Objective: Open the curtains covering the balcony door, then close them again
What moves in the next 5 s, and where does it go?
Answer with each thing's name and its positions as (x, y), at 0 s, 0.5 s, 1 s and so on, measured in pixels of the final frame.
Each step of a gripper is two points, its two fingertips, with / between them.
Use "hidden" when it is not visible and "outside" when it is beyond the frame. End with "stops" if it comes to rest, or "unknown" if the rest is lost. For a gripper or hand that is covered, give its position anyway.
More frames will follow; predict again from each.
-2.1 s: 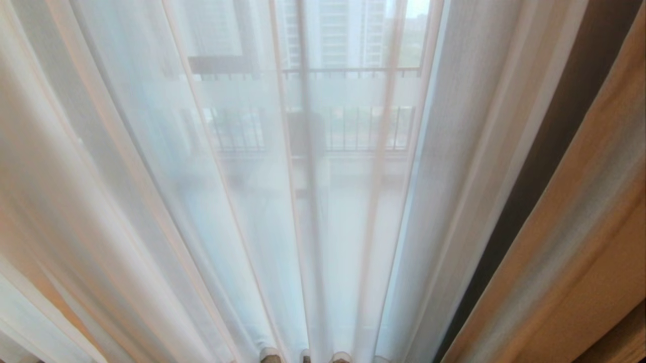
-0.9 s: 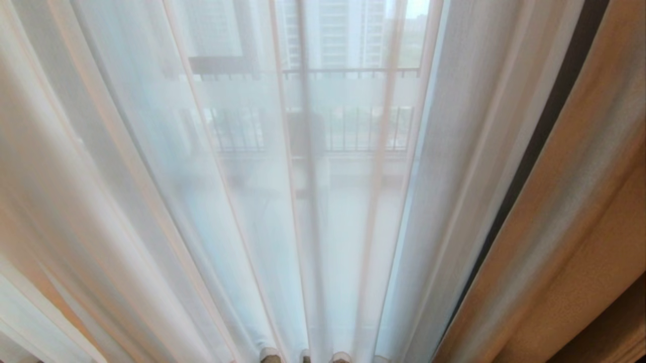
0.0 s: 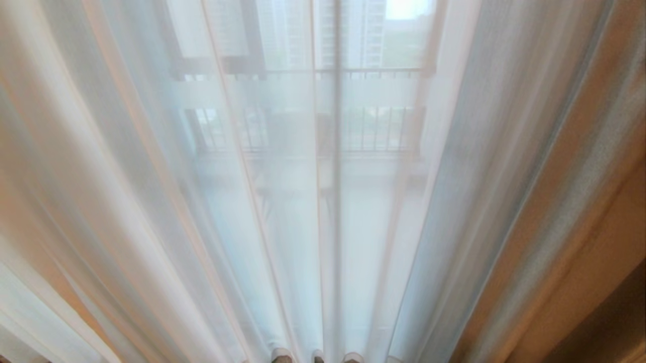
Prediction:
brown curtain panel: (575, 230) (575, 227) (569, 232) (566, 227) (564, 222) (552, 212) (538, 201) (524, 196) (542, 202) (555, 205) (562, 205)
robot's right gripper: (630, 19)/(632, 20) (628, 19)/(631, 20) (629, 19)/(631, 20) (629, 19)/(631, 19) (609, 18)/(612, 19) (565, 19)/(568, 19) (510, 21)/(513, 21) (473, 31)/(476, 30) (524, 31)/(527, 31) (578, 35)/(581, 35) (564, 41)/(607, 40)

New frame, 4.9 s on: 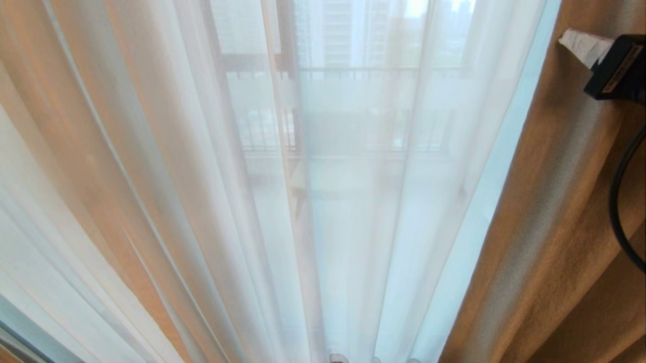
brown curtain panel: (565, 207) (541, 192) (510, 185) (475, 180) (448, 175) (424, 173) (398, 170) (370, 170) (351, 171) (361, 171) (372, 171)
brown curtain panel: hidden (10, 353) (18, 346) (27, 337) (31, 331) (35, 326) (43, 311) (48, 298) (52, 286) (64, 262) (73, 247)
robot's right gripper: (566, 39)/(603, 38) (580, 90)/(645, 86) (629, 204)/outside outside outside outside stops

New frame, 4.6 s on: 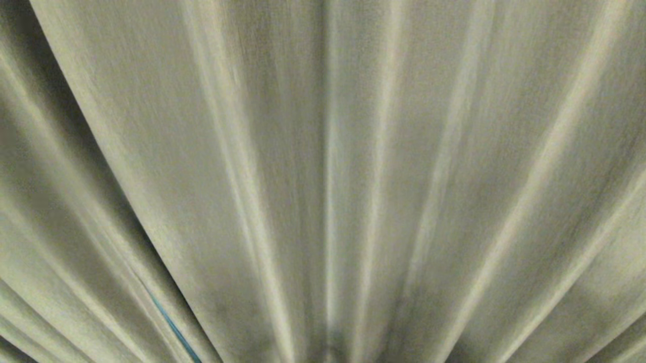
brown curtain panel: (363, 171) (374, 171) (384, 171) (409, 174) (442, 176) (463, 178) (477, 180) (492, 181) stops
brown curtain panel: (67, 257) (74, 245) (82, 233) (98, 212) (123, 195) (141, 189) (154, 185) (167, 182) stops

